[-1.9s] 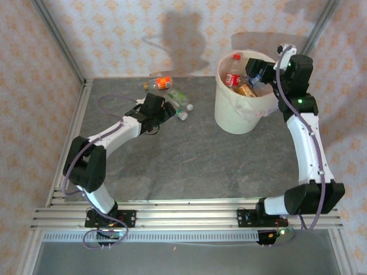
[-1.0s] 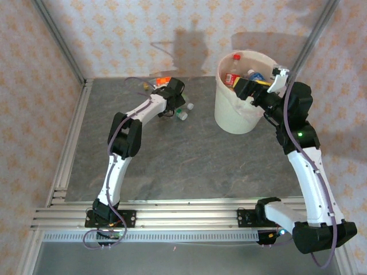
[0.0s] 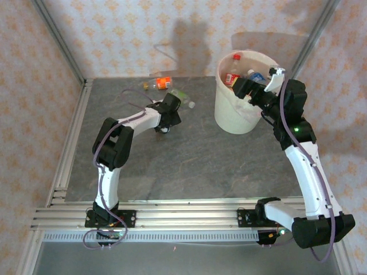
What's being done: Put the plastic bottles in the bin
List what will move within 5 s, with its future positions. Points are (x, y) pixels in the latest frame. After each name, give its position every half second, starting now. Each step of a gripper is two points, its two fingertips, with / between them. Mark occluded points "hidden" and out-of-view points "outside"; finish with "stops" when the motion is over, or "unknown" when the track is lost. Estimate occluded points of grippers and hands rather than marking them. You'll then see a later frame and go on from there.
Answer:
clear bottle with white cap: (163, 115) (163, 116) (164, 118) (169, 105) (181, 93) (198, 96) (206, 98) (213, 93) (245, 70) (264, 70) (258, 79)
robot's left gripper: (160, 125)/(174, 120) (165, 126)/(174, 123) (164, 128)/(171, 127) (166, 112)/(173, 110) (181, 108)/(189, 109) (194, 112)/(201, 114) (201, 113)/(208, 116) (193, 109)/(211, 117) (164, 101)/(187, 103) (151, 106)/(174, 103) (150, 107)/(172, 104)
robot's right gripper: (236, 80)/(252, 85) (236, 81)/(253, 86) (231, 82)/(248, 87) (230, 81)/(244, 88) (215, 82)/(228, 88) (203, 82)/(214, 89) (204, 87)/(211, 91) (212, 80)/(220, 83) (252, 45)/(264, 49) (266, 52)/(280, 54) (258, 68)/(283, 70)

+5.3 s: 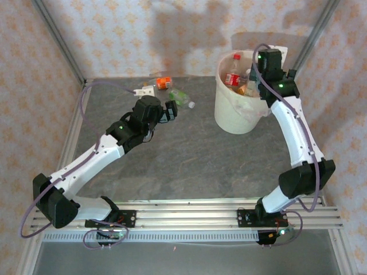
clear bottle with white cap: (253, 85) (251, 87) (248, 88) hidden (248, 90) stops
robot's left gripper: (148, 107)/(171, 103) (150, 110)/(173, 107) (150, 111)/(172, 108) (153, 113)/(175, 109) (159, 103)/(179, 97) (150, 109)/(168, 100) (122, 120)/(140, 108) (120, 124)/(137, 112) (121, 127)/(139, 116) (123, 128)/(141, 117) (124, 128)/(142, 117)
robot's right gripper: (261, 69)/(287, 74) (246, 64)/(270, 66) (230, 76)/(251, 76) (230, 89)/(251, 90) (231, 80)/(253, 83) (200, 73)/(222, 71) (165, 91)/(183, 86) (170, 101)/(188, 97) (175, 106)/(191, 105) (179, 106)/(187, 106) (178, 106)/(184, 105)

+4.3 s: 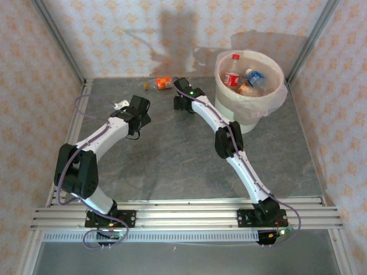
green-label bottle: hidden hidden hidden (241, 52) (258, 59) (246, 72) hidden hidden (243, 75) stops
robot's left gripper: (123, 129)/(141, 118) (124, 128)/(142, 117) (126, 128)/(143, 116) (134, 127)/(149, 115) (135, 128)/(150, 115) (135, 128)/(150, 115) (139, 114)/(156, 103) (141, 79)/(158, 73) (144, 74)/(159, 70) (140, 78)/(154, 72) (144, 83)/(157, 78)
robot's right gripper: (178, 105)/(187, 105) (180, 108)/(186, 108) (181, 88)/(188, 87) (244, 74)/(251, 74) (262, 76)/(271, 74) (256, 70)/(274, 69) (249, 60)/(268, 67) (208, 71)/(226, 69) (171, 97)/(189, 92) (166, 95)/(185, 90) (167, 95)/(186, 90)

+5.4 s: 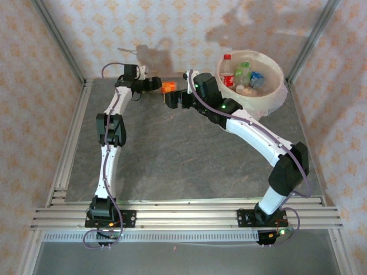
orange-label bottle: (163, 87) (164, 90) (164, 93) (163, 95) (160, 97) (164, 91) (179, 89) (191, 92) (193, 92) (209, 79) (239, 72)
robot's left gripper: (148, 87)/(160, 83) (154, 95)/(166, 94) (158, 100)/(173, 102) (155, 103)/(168, 104) (156, 106)/(162, 106) (157, 104)/(164, 103) (177, 104)/(182, 105) (191, 108)/(195, 110) (194, 108)/(197, 111) (186, 102)/(198, 108) (169, 98)/(187, 100)
robot's right gripper: (167, 95)/(187, 91) (168, 96)/(187, 91) (169, 95)/(188, 91) (170, 96)/(190, 92) (172, 97)/(192, 92) (183, 87)/(204, 85) (191, 78)/(207, 84) (186, 75)/(200, 80) (187, 78)/(194, 82) (199, 72)/(209, 75) (252, 31)/(267, 33)

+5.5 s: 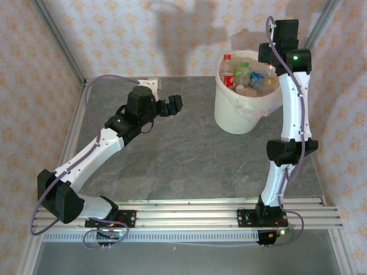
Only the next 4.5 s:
orange-label bottle: (271, 67) (267, 76) (261, 82) (258, 82) (256, 82) (256, 82) (256, 82) (256, 82) stops
robot's left gripper: (159, 98)/(179, 98) (159, 101)/(179, 100) (160, 101)/(180, 100) (159, 102)/(180, 100) (125, 100)/(147, 93) (85, 124)/(108, 113) (95, 137)/(115, 130) (107, 133)/(127, 130) (105, 131)/(125, 126) (105, 130)/(125, 126)
robot's right gripper: (266, 51)/(280, 51) (261, 63)/(274, 62) (257, 64)/(275, 64) (265, 72)/(279, 72) (278, 70)/(300, 75) (280, 103)/(303, 116) (270, 130)/(289, 142) (251, 127)/(271, 133) (249, 131)/(268, 136) (248, 125)/(267, 129)

